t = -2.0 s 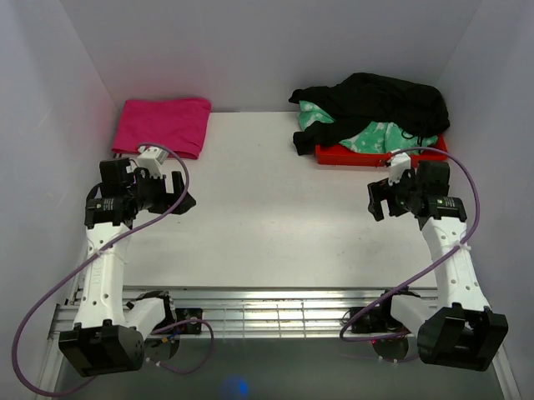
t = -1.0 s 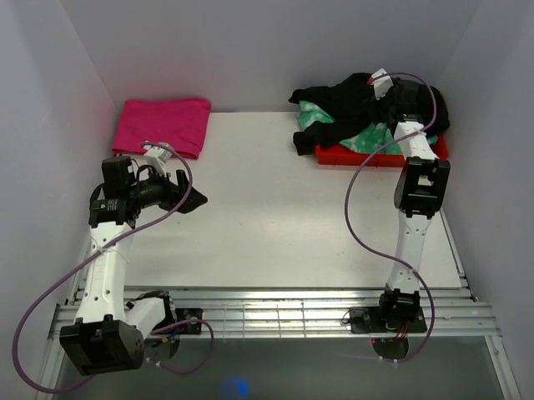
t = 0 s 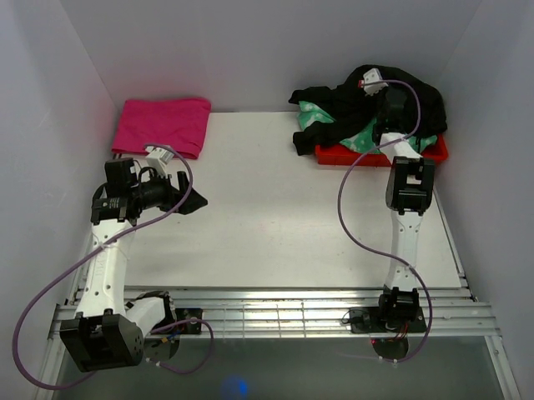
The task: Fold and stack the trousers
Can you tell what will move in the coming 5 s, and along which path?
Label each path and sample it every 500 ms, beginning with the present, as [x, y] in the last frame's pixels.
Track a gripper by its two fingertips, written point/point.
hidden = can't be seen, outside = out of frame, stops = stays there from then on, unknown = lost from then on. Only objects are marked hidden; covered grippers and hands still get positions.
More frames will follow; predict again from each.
black trousers: [373, 103] [386, 57] [360, 127] [310, 225] [292, 247] [292, 247] [288, 245] [256, 234] [250, 237] [251, 236] [261, 218]
robot's left gripper: [187, 196]/[206, 200] [178, 192]/[201, 195] [174, 182]/[197, 185] [181, 184]/[202, 194] [191, 192]/[208, 198] [252, 188]/[260, 204] [258, 209]/[263, 216] [180, 197]/[180, 197] [157, 231]/[175, 234] [142, 205]/[159, 203] [138, 206]/[154, 202]
robot's right gripper: [391, 84]/[392, 83] outside [421, 14]/[424, 12] [326, 153]/[327, 151] [268, 227]/[266, 197] [344, 205]/[361, 178] [346, 239]/[358, 225] [338, 239]/[346, 232] [339, 240]/[348, 232] [341, 238]/[345, 235] [345, 217]/[346, 217]

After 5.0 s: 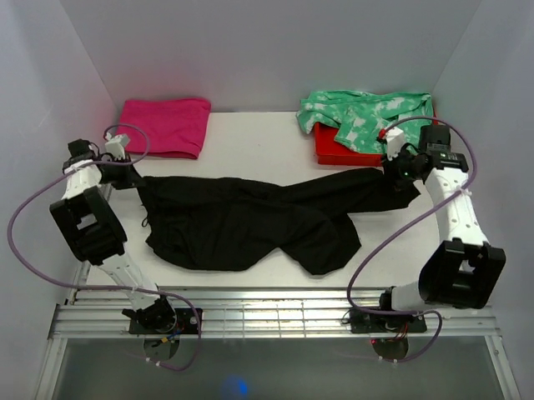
black trousers: [261, 217] [255, 218] [245, 204] [242, 201] [242, 201] [242, 201] [249, 201] [252, 202] [252, 202] [254, 203] [259, 206]
robot's left gripper: [146, 183]/[146, 183] [118, 179]/[118, 179] [124, 159]/[124, 159] [114, 166]/[131, 164] [140, 205]/[151, 204] [139, 211]/[150, 209] [134, 223]/[146, 222] [136, 220]/[148, 219] [137, 216]/[149, 216] stops
robot's right gripper: [384, 182]/[384, 182] [424, 193]/[424, 192] [397, 176]/[397, 176] [385, 187]/[402, 173] [346, 229]/[350, 210] [334, 213]/[340, 206] [390, 214]/[391, 213] [406, 226]/[420, 209] [388, 250]/[390, 227] [403, 226]/[403, 226] [412, 240]/[412, 240]

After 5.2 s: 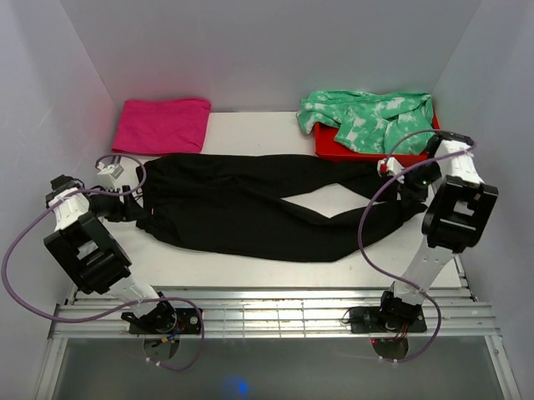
black trousers: [261, 207] [259, 206] [259, 206] [259, 206] [259, 206] [260, 206] [262, 202] [263, 204] [259, 226] stops
robot's left gripper: [135, 212]/[147, 213] [132, 216]/[146, 216] [142, 235]/[154, 230] [142, 232]/[153, 226] [143, 232]/[153, 227] [143, 232]/[154, 226] [149, 224]/[149, 224] [124, 230]/[124, 230] [110, 242]/[125, 238] [124, 194]/[138, 192] [136, 192]/[149, 188]
robot's right gripper: [402, 207]/[402, 207] [383, 200]/[391, 187] [397, 223]/[411, 217] [386, 215]/[399, 207] [403, 208]/[418, 196] [390, 204]/[394, 199] [410, 198]/[411, 197] [424, 233]/[425, 232] [418, 249]/[437, 241] [393, 182]/[412, 178] [373, 180]/[389, 177]

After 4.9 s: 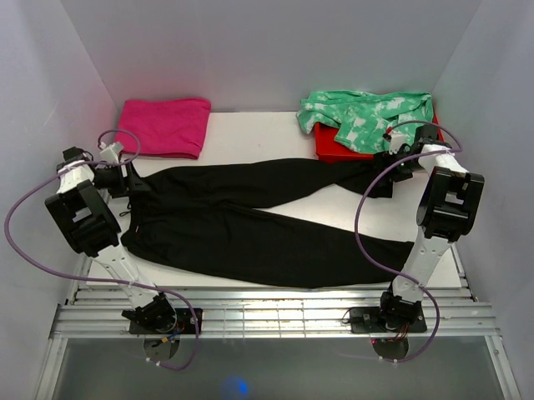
black trousers: [259, 226] [259, 226] [265, 231] [267, 232] [267, 232] [269, 233] [269, 232] [270, 229] [270, 230] [269, 227] [265, 225]
robot's left gripper: [137, 193]/[150, 189] [136, 195]/[149, 190] [133, 195]/[146, 191] [133, 197]/[147, 193] [145, 193]/[159, 191] [147, 197]/[161, 194] [146, 198]/[160, 196] [137, 200]/[151, 196] [142, 202]/[156, 197] [138, 195]/[138, 195] [121, 193]/[137, 188]
robot's right gripper: [371, 185]/[388, 181] [379, 179]/[379, 179] [403, 180]/[403, 179] [429, 189]/[435, 175] [408, 185]/[412, 165] [389, 190]/[390, 175] [391, 187]/[391, 186] [405, 200]/[405, 200] [406, 212]/[406, 212] [412, 208]/[415, 186] [416, 227]/[422, 206]

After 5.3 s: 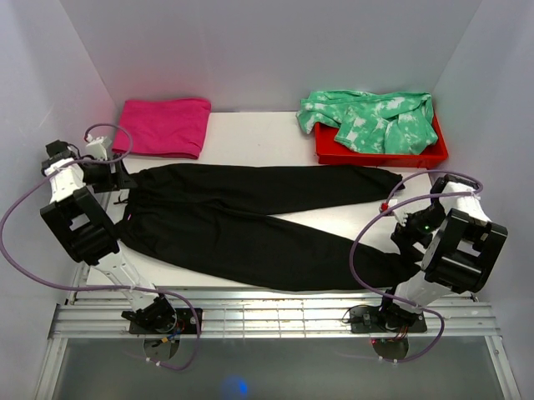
black trousers: [262, 223] [262, 220] [262, 216] [262, 216] [262, 219] [264, 225] [264, 223] [259, 215] [259, 207] [257, 194] [263, 211]
robot's left gripper: [120, 188]/[137, 186] [131, 205]/[145, 202] [117, 179]/[133, 176] [138, 179]/[151, 180] [139, 186]/[150, 191] [146, 186]/[148, 187] [144, 176]/[144, 176] [122, 166]/[122, 166] [116, 166]/[116, 166] [113, 151]/[113, 151] [112, 182]/[112, 182]
robot's right gripper: [403, 264]/[408, 246] [406, 244]/[406, 243] [407, 211]/[417, 195] [397, 172]/[406, 158] [389, 192]/[390, 190] [408, 193]/[408, 193] [407, 180]/[407, 179] [425, 169]/[425, 168] [431, 149]/[432, 149] [429, 111]/[429, 111] [433, 163]/[434, 163]

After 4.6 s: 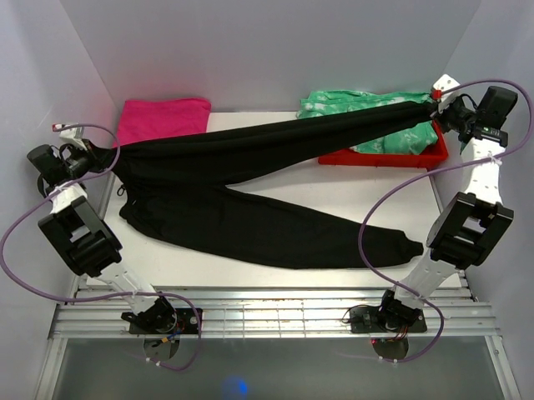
black trousers: [256, 191] [264, 216] [269, 230] [269, 231] [266, 233] [265, 233] [265, 233] [264, 229] [264, 226] [264, 226] [277, 222]
robot's left gripper: [114, 150]/[114, 150] [113, 188]/[113, 188] [120, 208]/[120, 208] [116, 194]/[116, 194] [98, 212]/[111, 220] [119, 208]/[132, 217] [137, 207]/[150, 214] [148, 225]/[159, 228] [143, 204]/[156, 208] [143, 209]/[156, 211] [127, 211]/[137, 213]
robot's right gripper: [429, 110]/[429, 109] [428, 179]/[428, 179] [409, 219]/[409, 219] [429, 205]/[429, 204] [431, 238]/[447, 222] [406, 230]/[416, 208] [372, 248]/[377, 238] [384, 206]/[390, 196] [393, 203]/[397, 190] [386, 214]/[386, 206] [399, 182]/[400, 182]

